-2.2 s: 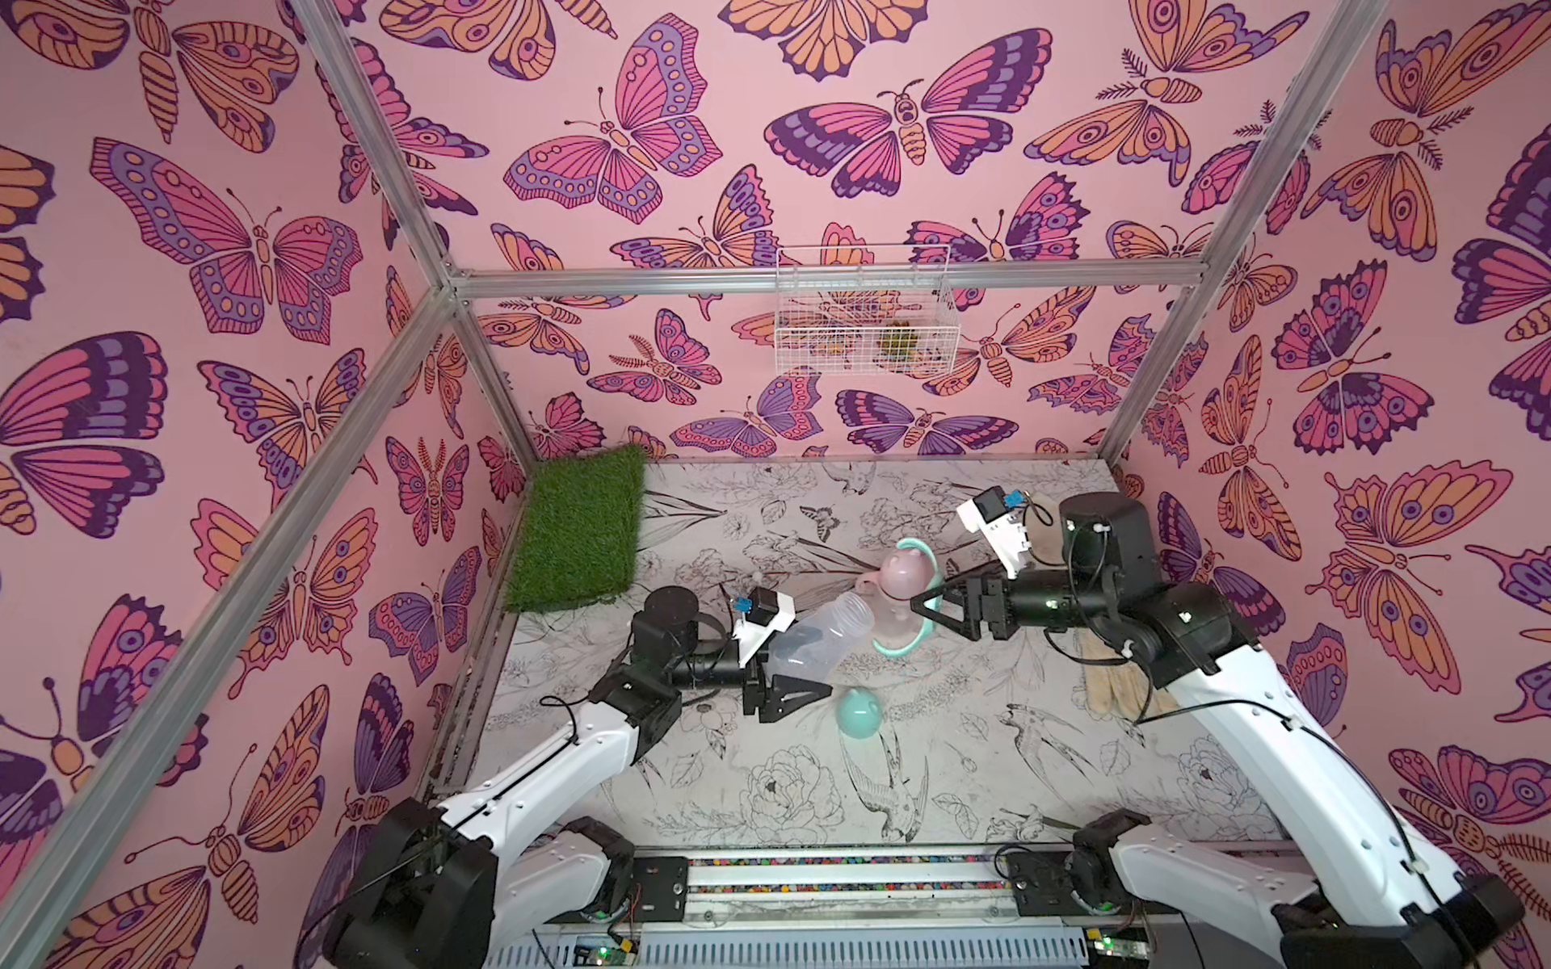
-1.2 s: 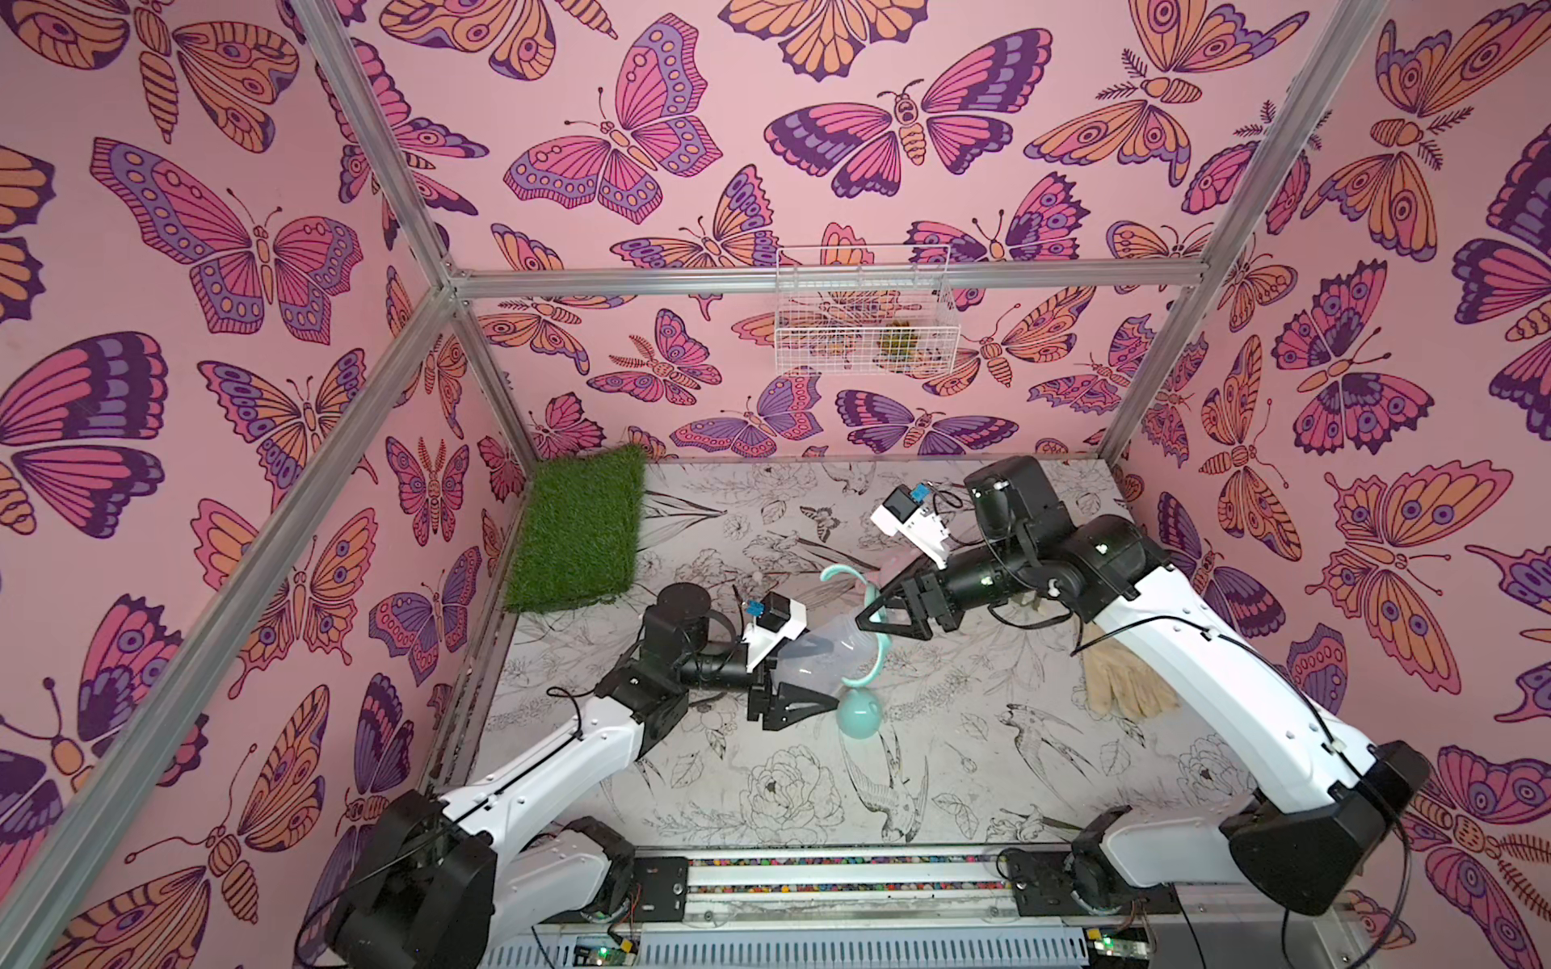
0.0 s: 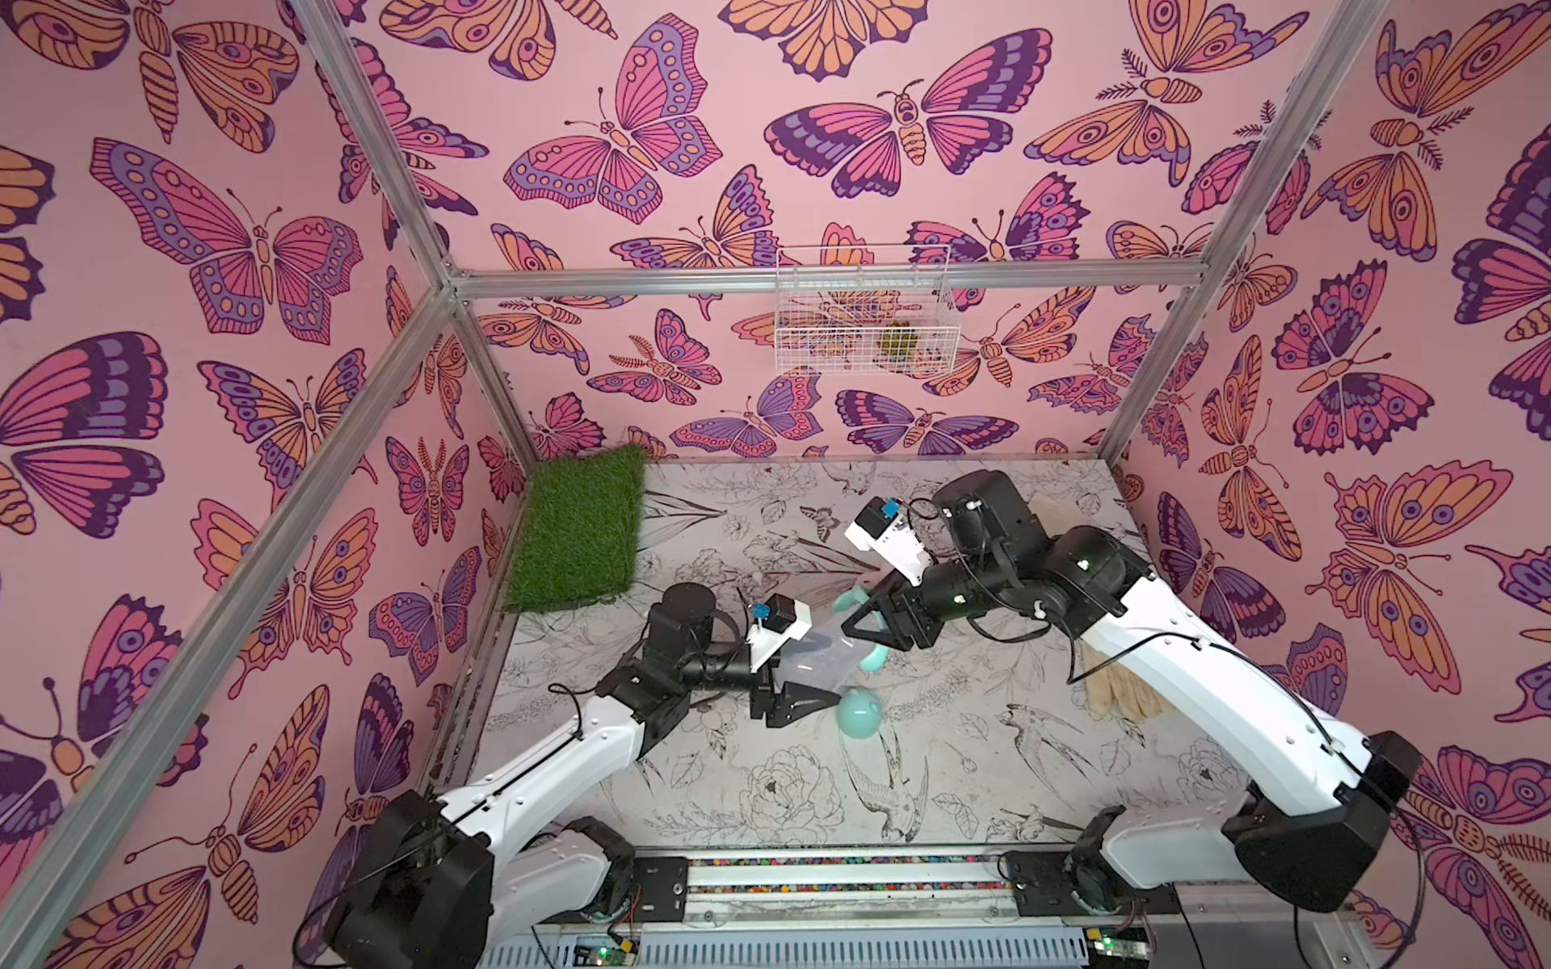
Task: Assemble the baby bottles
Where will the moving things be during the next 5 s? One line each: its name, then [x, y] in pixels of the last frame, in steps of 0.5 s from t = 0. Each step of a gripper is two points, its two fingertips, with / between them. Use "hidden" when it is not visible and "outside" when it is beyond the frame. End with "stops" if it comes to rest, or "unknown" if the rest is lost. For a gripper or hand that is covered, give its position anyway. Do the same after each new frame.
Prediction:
clear baby bottle body: [826, 652] [824, 644] [823, 640] [822, 637] [819, 632] [807, 623] [800, 615] [794, 611] stops
mint green handle ring: [856, 625] [851, 613] [846, 613] [841, 618] [834, 615] [822, 598] [819, 589] [813, 581] [811, 571] [809, 562] [824, 562]
robot's left gripper: [831, 645]/[839, 696] [832, 632]/[843, 684] [830, 628]/[842, 681] [821, 626]/[838, 675] [813, 624]/[833, 672] [795, 603]/[823, 650] [789, 598]/[819, 645] [783, 594]/[815, 639] [772, 589]/[807, 631] [770, 583]/[807, 624] [782, 587]/[817, 630]
robot's right gripper: [844, 629]/[860, 608] [843, 615]/[860, 593] [843, 606]/[858, 588] [852, 600]/[857, 585] [861, 597]/[873, 582] [849, 607]/[868, 597] [833, 611]/[849, 605] [826, 618]/[839, 613] [814, 617]/[822, 614] [808, 611]/[815, 608] [810, 606]/[815, 603]

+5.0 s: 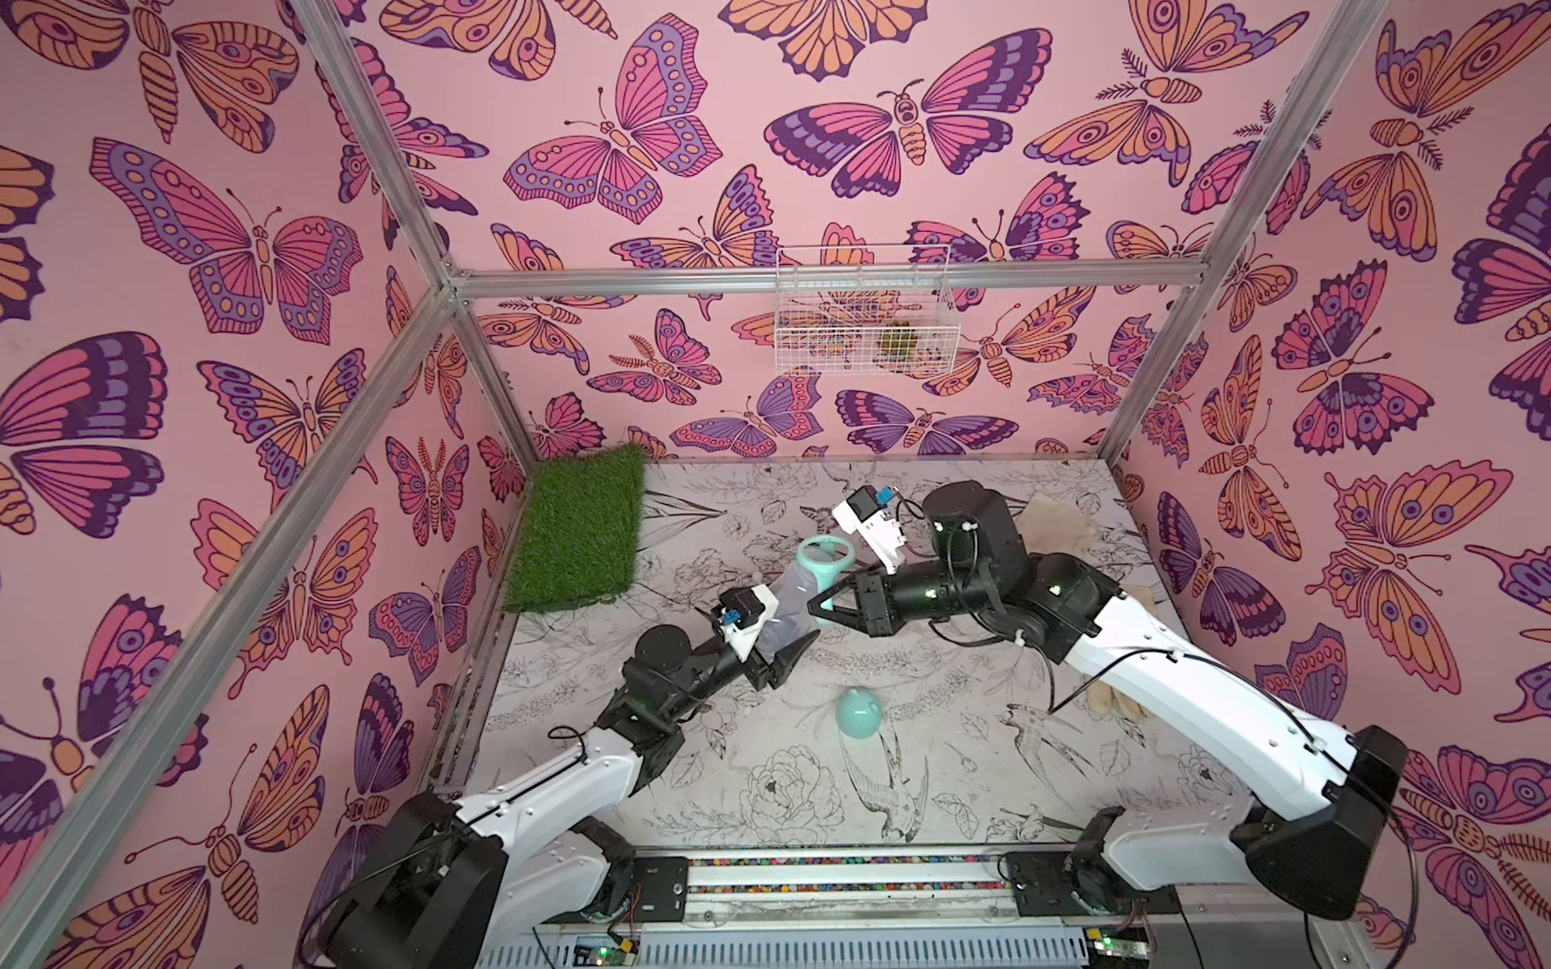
clear baby bottle body: [795, 603] [802, 605] [799, 603] [794, 600] [791, 597] [785, 593] [770, 583] [746, 584] [719, 598] stops
mint green handle ring: [824, 562] [833, 559] [827, 558] [820, 562] [815, 562] [805, 559] [785, 551] [758, 554] [731, 572] [719, 578] [717, 577]
robot's left gripper: [782, 587]/[817, 630] [789, 594]/[821, 639] [792, 589]/[824, 634] [796, 582]/[827, 628] [798, 576]/[831, 622] [792, 568]/[828, 613] [784, 560]/[822, 604] [737, 559]/[785, 592] [689, 580]/[743, 607] stops
robot's right gripper: [810, 606]/[815, 603] [810, 603]/[814, 601] [802, 608]/[805, 605] [801, 614]/[803, 611] [788, 622]/[790, 618] [784, 618]/[785, 613] [768, 616]/[769, 611] [806, 656]/[826, 625] [786, 641]/[824, 618] [762, 647]/[804, 624] [762, 656]/[805, 631]

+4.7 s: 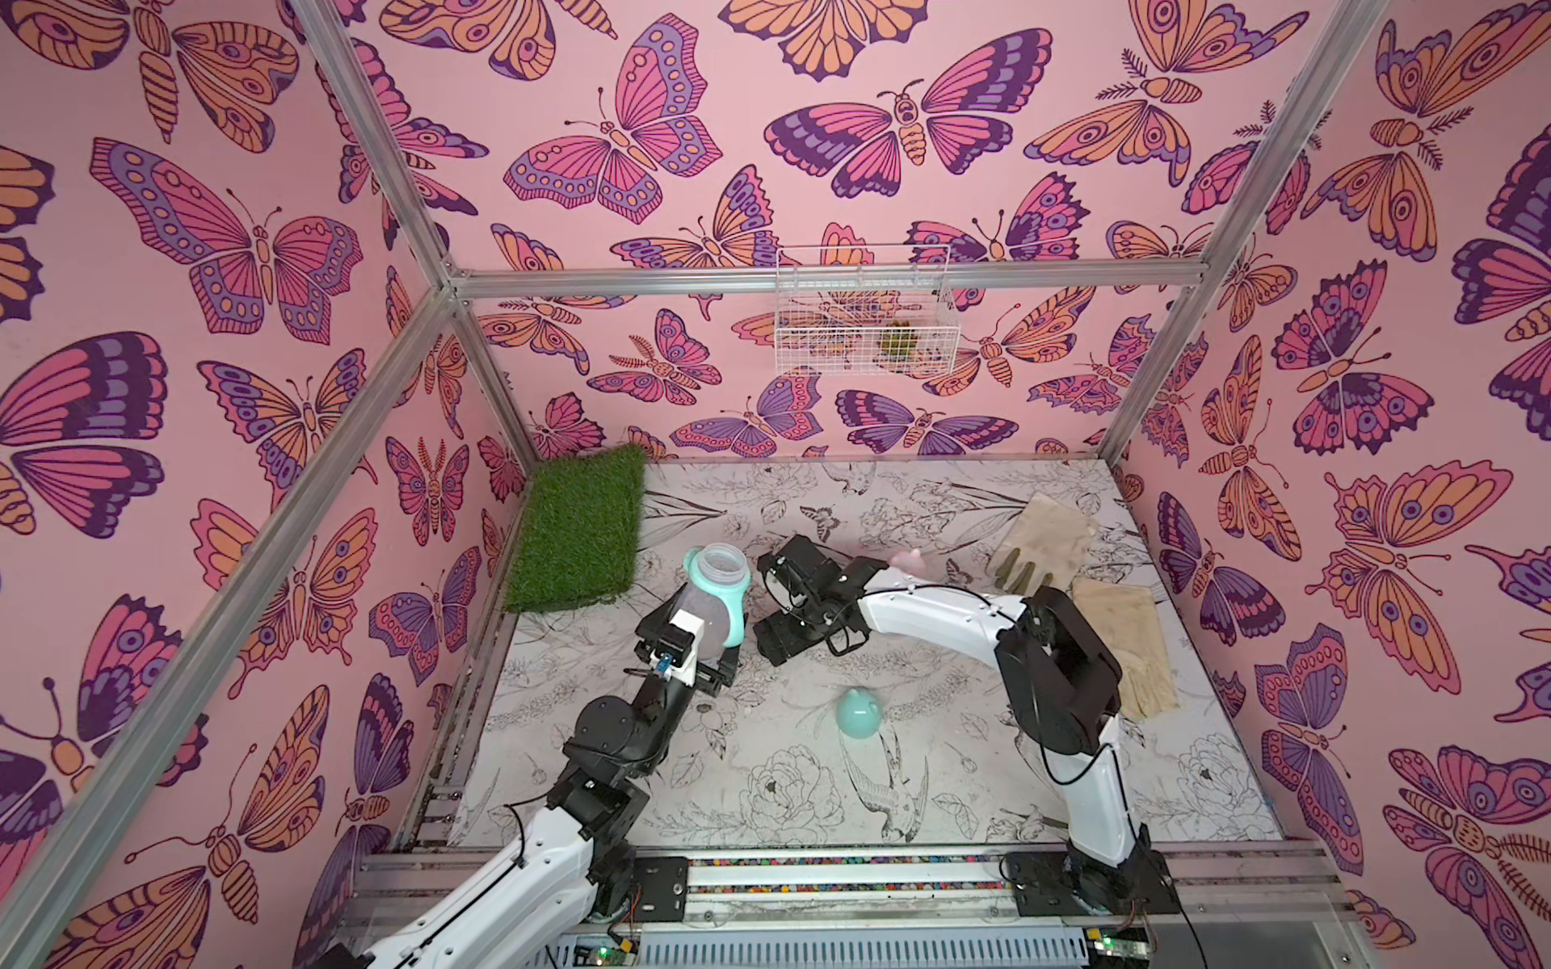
clear baby bottle body: [708, 603] [708, 603] [705, 603] [703, 603] [703, 603] [707, 609] [717, 620] [738, 630] [757, 643] stops
mint green handle ring: [717, 577] [717, 577] [717, 577] [715, 577] [715, 577] [719, 582] [732, 596] [754, 608] [774, 619] stops
blue nipple collar with straw: [775, 637] [775, 637] [775, 637] [775, 637] [775, 637] [787, 593] [822, 543] [844, 533] [835, 531] [817, 544] [808, 551]
robot's left gripper: [689, 586]/[743, 612] [689, 586]/[743, 612] [688, 586]/[742, 611] [687, 586]/[741, 612] [687, 586]/[741, 612] [690, 592]/[742, 618] [704, 600]/[754, 630] [726, 610]/[771, 647] [745, 625]/[784, 664] stops
robot's right gripper: [761, 650]/[803, 626] [759, 652]/[802, 627] [763, 652]/[801, 626] [763, 651]/[796, 628] [767, 651]/[799, 627] [775, 596]/[810, 571] [811, 566]/[849, 536] [834, 557]/[871, 520] [816, 562]/[850, 517] [801, 576]/[831, 530] [795, 581]/[825, 536]

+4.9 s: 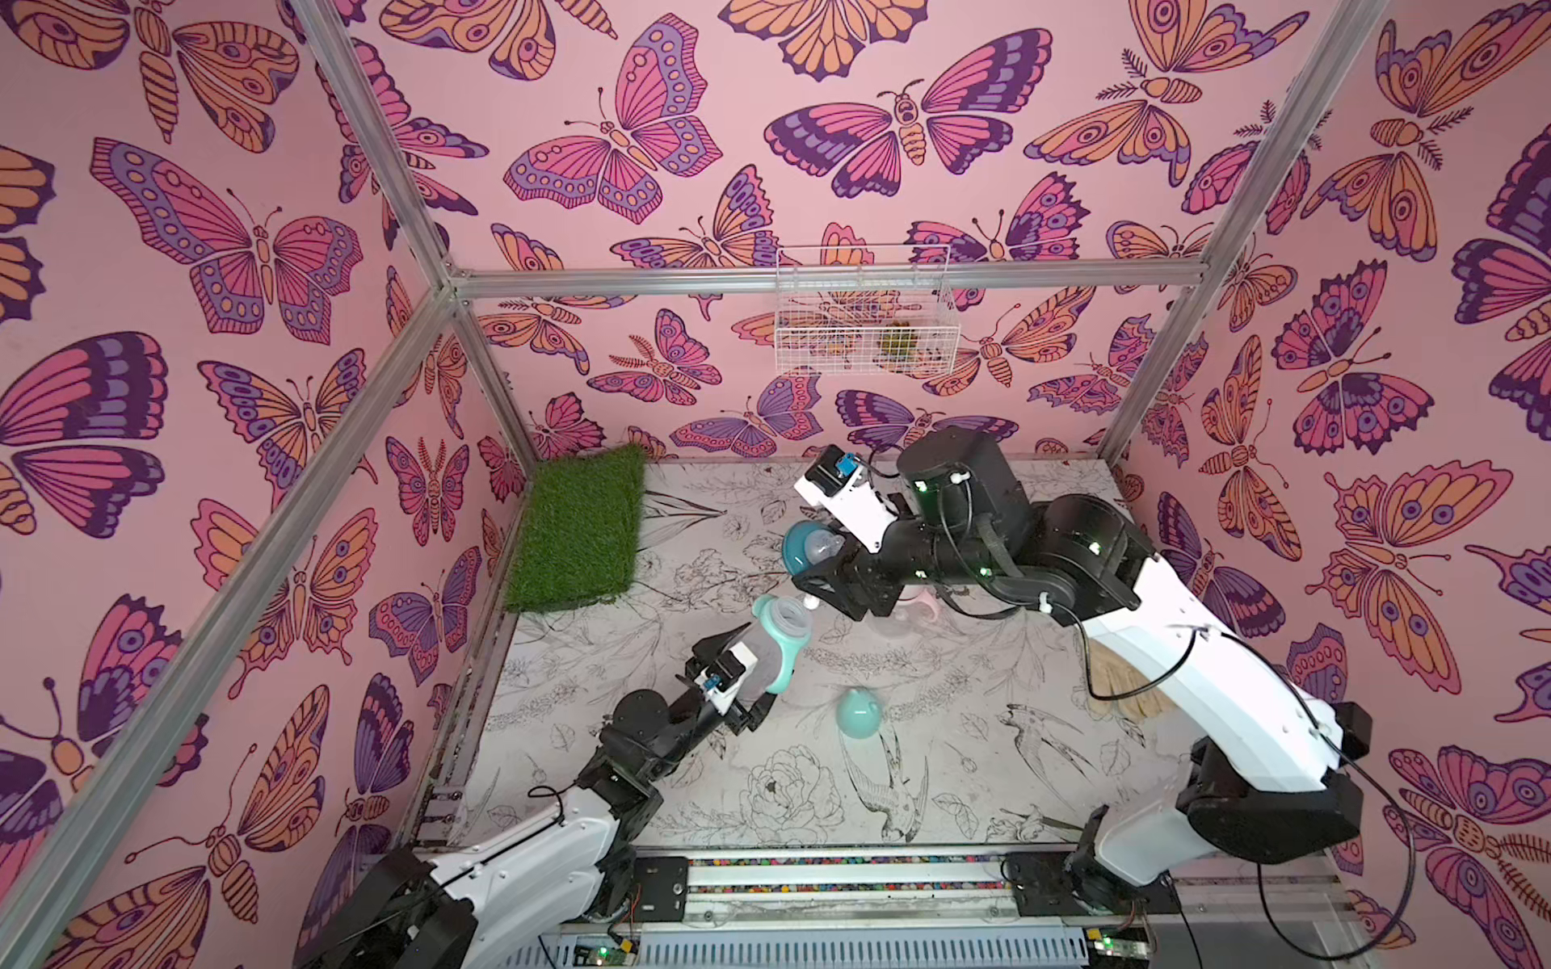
blue nipple collar with straw: [809, 550] [803, 555] [803, 574] [809, 604] [813, 617] [814, 615] [816, 614] [818, 617] [812, 609] [804, 592] [802, 580]
robot's left gripper: [751, 627]/[789, 669] [752, 628]/[789, 669] [755, 625]/[793, 668] [766, 619]/[801, 668] [773, 625]/[807, 675] [773, 627]/[806, 676] [773, 624]/[807, 673] [780, 626]/[812, 676] [769, 619]/[804, 665] [759, 606]/[799, 647] [740, 592]/[781, 622]
robot's right gripper: [796, 581]/[825, 535] [792, 585]/[820, 539] [786, 602]/[810, 556] [805, 639]/[822, 598] [801, 643]/[818, 605] [805, 640]/[823, 603] [808, 637]/[825, 602] [810, 640]/[827, 606] [800, 629]/[821, 603] [792, 610]/[820, 596] [778, 581]/[812, 586]

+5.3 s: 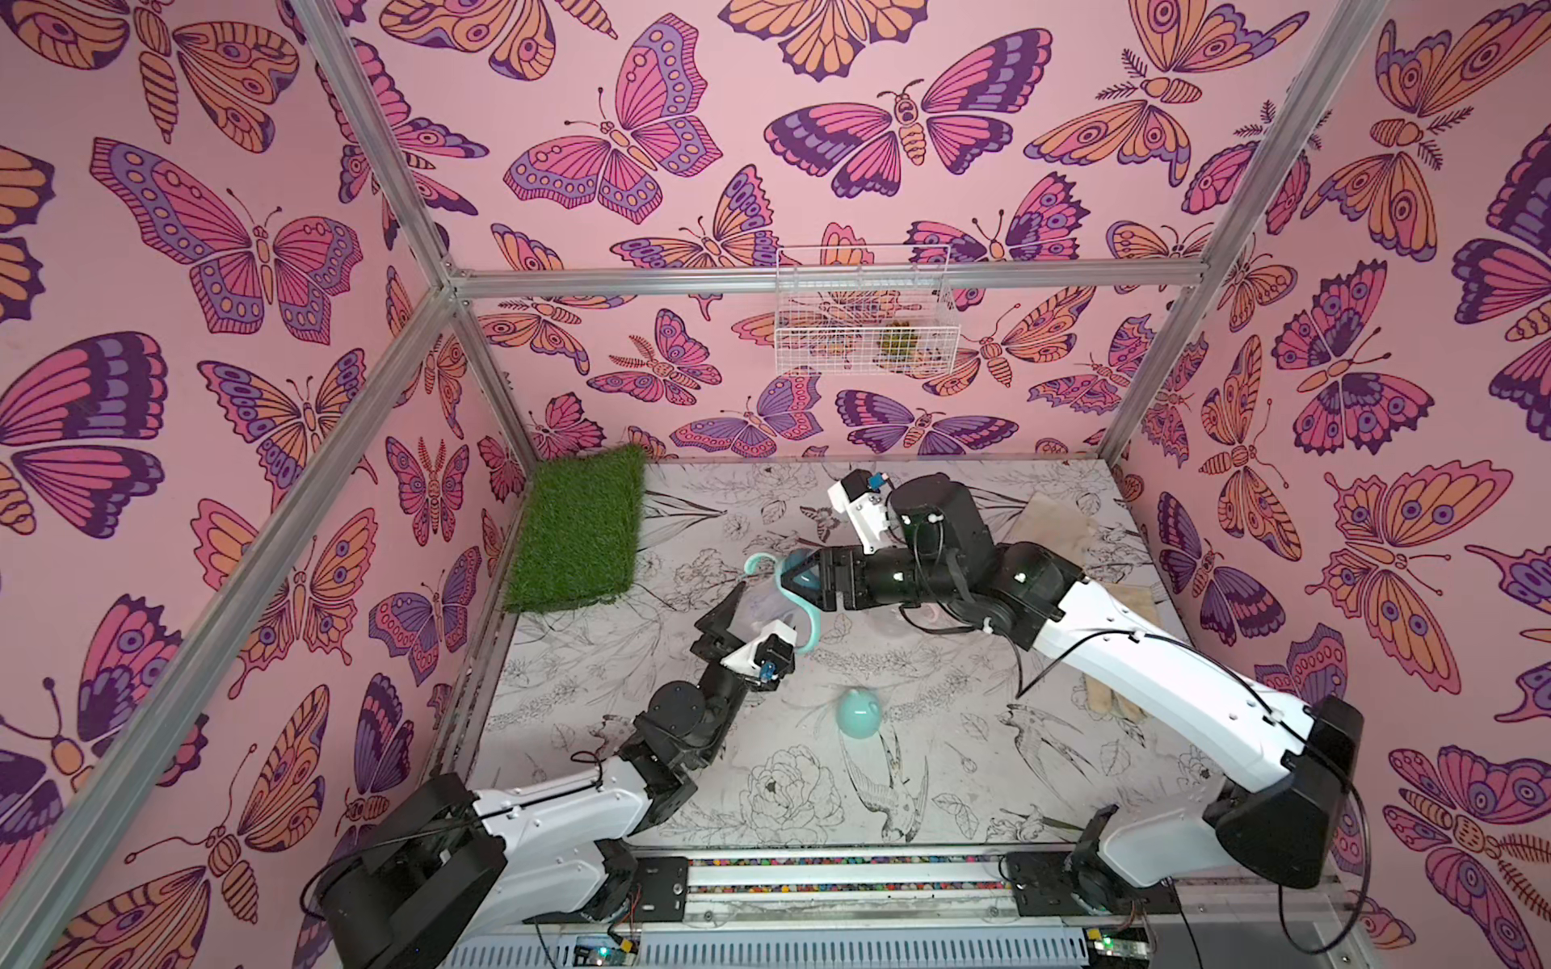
clear baby bottle body: [768, 613] [790, 618] [785, 603] [797, 613] [799, 613] [801, 613] [801, 606] [797, 590] [791, 570] [787, 559] [790, 572]
mint green handle ring: [788, 594] [809, 598] [802, 572] [817, 584] [819, 584] [820, 584] [819, 578] [814, 565] [807, 545] stops
blue nipple collar with straw: [802, 577] [826, 579] [809, 550] [824, 562] [827, 561] [830, 560] [829, 554] [824, 541] [818, 527] stops
robot's left gripper: [748, 585]/[792, 616] [784, 582]/[829, 624] [785, 573]/[825, 617] [818, 585]/[842, 639] [830, 590]/[847, 649] [831, 591]/[847, 650] [824, 579]/[847, 634] [801, 562]/[838, 609] [771, 548]/[821, 579] [766, 539]/[818, 561] [765, 533]/[816, 567]
robot's right gripper: [782, 581]/[819, 577] [810, 599]/[848, 565] [852, 620]/[882, 558] [840, 607]/[852, 537] [823, 604]/[827, 538] [822, 600]/[824, 540] [818, 580]/[828, 536] [802, 556]/[826, 525] [791, 528]/[828, 523] [793, 513]/[838, 515] [858, 548]/[907, 503]

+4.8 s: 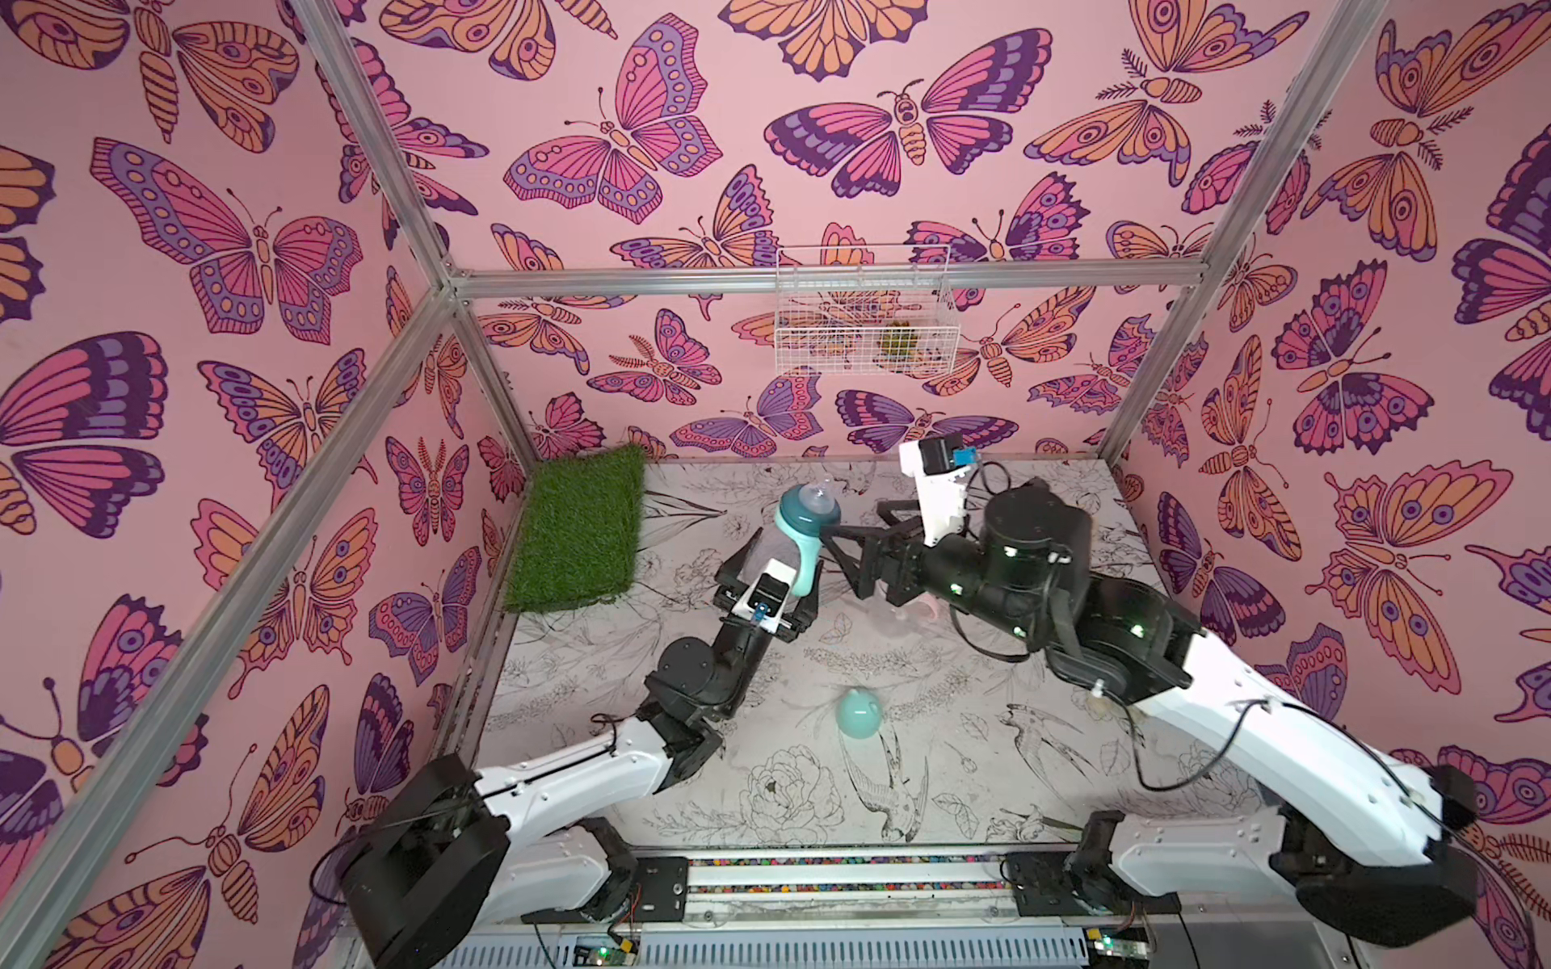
clear baby bottle body: [783, 562] [801, 588] [811, 604] [810, 607] [805, 594] [789, 576] [779, 566] [782, 573] [789, 588] [796, 603] [799, 606]
mint green handle ring: [802, 528] [811, 552] [817, 567] [819, 567] [808, 552] [792, 539] [785, 534] [788, 547] [792, 570] [797, 594] [799, 598]
blue nipple collar with straw: [809, 509] [823, 531] [832, 546] [833, 547] [822, 533] [802, 518] [792, 514] [793, 529] [795, 555] [797, 581] [801, 584]
robot's left gripper: [765, 531]/[819, 560] [798, 555]/[830, 603] [835, 579]/[843, 635] [838, 581]/[843, 640] [826, 567]/[841, 620] [783, 547]/[822, 588] [769, 544]/[815, 580] [764, 554]/[820, 599] [730, 603]/[787, 643] [707, 603]/[768, 635] [703, 604]/[765, 635]
robot's right gripper: [823, 530]/[878, 507] [852, 584]/[881, 519] [835, 585]/[842, 527] [829, 582]/[832, 531] [816, 561]/[829, 521] [776, 528]/[806, 504] [767, 521]/[801, 503] [767, 530]/[800, 510] [783, 548]/[816, 524] [778, 598]/[808, 571] [780, 591]/[811, 564]

